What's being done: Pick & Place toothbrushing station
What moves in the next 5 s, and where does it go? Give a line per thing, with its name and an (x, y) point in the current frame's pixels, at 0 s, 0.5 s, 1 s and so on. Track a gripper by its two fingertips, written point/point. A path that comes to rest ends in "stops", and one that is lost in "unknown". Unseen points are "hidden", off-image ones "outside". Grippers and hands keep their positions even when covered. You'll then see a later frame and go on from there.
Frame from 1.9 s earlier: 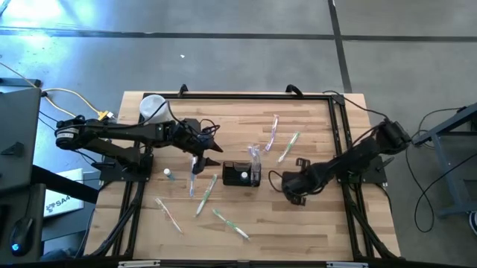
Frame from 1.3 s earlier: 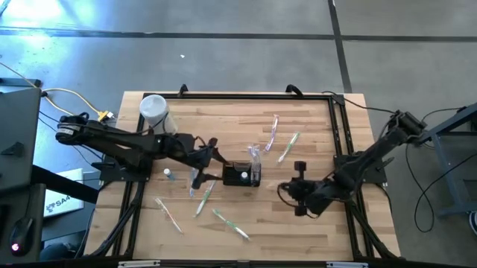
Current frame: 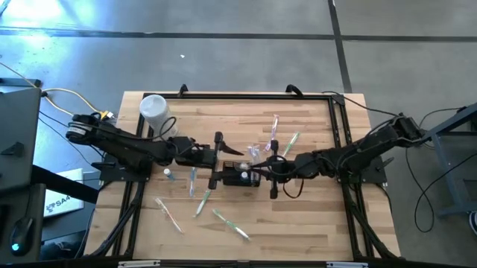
small white toothpaste tube: (244, 166) (244, 165) (244, 164) (239, 164) (224, 161) (217, 152) (221, 151) (228, 155) (229, 157) stops
robot's left gripper: (245, 156)/(243, 173) (252, 157)/(250, 173) (251, 164)/(251, 167) (246, 165)/(245, 168) (223, 157)/(223, 160) (220, 150)/(220, 152) (228, 151)/(227, 153) (233, 154)/(233, 156) (234, 157)/(234, 159) stops
robot's right gripper: (247, 169)/(247, 168) (248, 169)/(248, 168) (248, 169)/(248, 168) (253, 168)/(255, 158) (268, 178)/(273, 162) (269, 176)/(275, 161) (268, 175)/(273, 160) (268, 175)/(273, 160) stops

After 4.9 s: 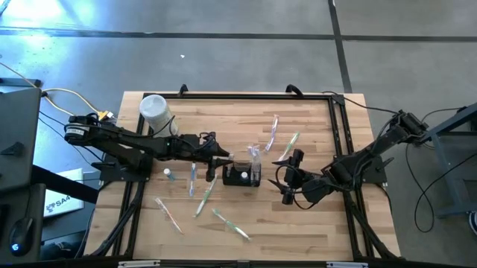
wrapped orange toothbrush: (169, 216) (169, 216) (169, 216) (169, 216) (169, 216) hidden hidden hidden hidden hidden (198, 210)
robot's left gripper: (234, 156)/(234, 162) (234, 153)/(234, 164) (235, 153)/(236, 164) (221, 157)/(222, 168) (191, 173)/(194, 183) (175, 195)/(175, 207) (168, 203)/(165, 214) (169, 207)/(165, 218) (169, 206)/(166, 212) (172, 209)/(172, 209) (196, 201)/(196, 201)
robot's right gripper: (268, 179)/(272, 164) (268, 179)/(272, 164) (268, 179)/(272, 164) (268, 179)/(272, 164) (269, 177)/(273, 162) (267, 177)/(270, 162) (263, 177)/(265, 162) (262, 178)/(264, 162) (262, 178)/(264, 162) (262, 181)/(264, 166) (260, 188)/(260, 173)

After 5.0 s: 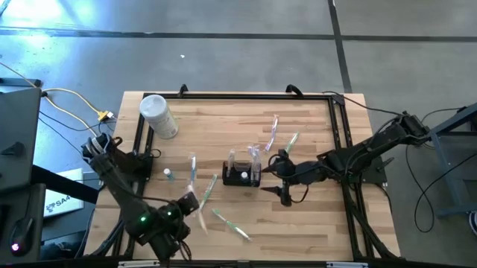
wrapped orange toothbrush: (198, 210) (215, 206) (226, 201) (232, 196) (235, 192) (235, 187) (236, 183) (237, 182) (256, 179) (262, 170) (256, 165)
robot's left gripper: (196, 201)/(196, 201) (221, 201)/(221, 201) (226, 197)/(226, 197) (234, 189)/(234, 189) (237, 186)/(237, 186) (237, 185)/(237, 185) (238, 188)/(236, 188) (240, 189)/(234, 189) (225, 177)/(221, 185) (209, 160)/(208, 171) (207, 159)/(206, 170)
robot's right gripper: (260, 188)/(260, 173) (246, 189)/(245, 176) (236, 191)/(234, 179) (233, 181)/(234, 168) (234, 184)/(234, 173) (234, 181)/(234, 180) (234, 180)/(234, 180) (237, 180)/(237, 180) (256, 177)/(256, 177) (261, 168)/(261, 167) (255, 168)/(255, 167)

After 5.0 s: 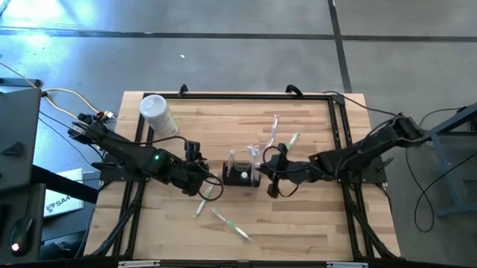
robot's left gripper: (207, 159)/(206, 170) (206, 163)/(206, 173) (205, 164)/(205, 175) (203, 165)/(203, 175) (196, 168)/(196, 179) (165, 170)/(171, 178) (165, 169)/(175, 172) (153, 164)/(163, 165) (156, 172)/(166, 173) (159, 170)/(169, 170) (162, 170)/(171, 170)
robot's right gripper: (255, 168)/(255, 167) (252, 169)/(253, 169) (251, 169)/(252, 168) (251, 171)/(254, 163) (255, 170)/(260, 159) (262, 177)/(265, 165) stops

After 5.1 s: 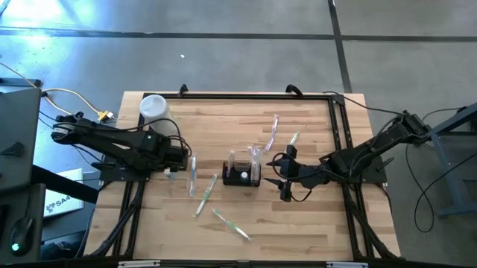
small blue mouthwash bottle: (169, 175) (169, 175) (169, 175) (169, 175) (169, 175) (170, 175) (172, 174) (185, 174) hidden hidden hidden
robot's left gripper: (163, 170)/(172, 170) (162, 171)/(172, 172) (163, 179)/(173, 179) (164, 176)/(173, 177) (164, 175)/(173, 176) (166, 174)/(174, 176) (169, 175)/(173, 176) (189, 167)/(192, 168) (214, 164)/(217, 167) (231, 169)/(234, 172) (238, 169)/(240, 172)
robot's right gripper: (264, 178)/(266, 165) (264, 178)/(267, 165) (265, 178)/(267, 165) (264, 178)/(267, 165) (264, 178)/(267, 165) (264, 178)/(267, 165) (265, 178)/(267, 165) (265, 178)/(267, 165) (266, 179)/(268, 167) (268, 182)/(270, 170) (275, 185)/(278, 172)

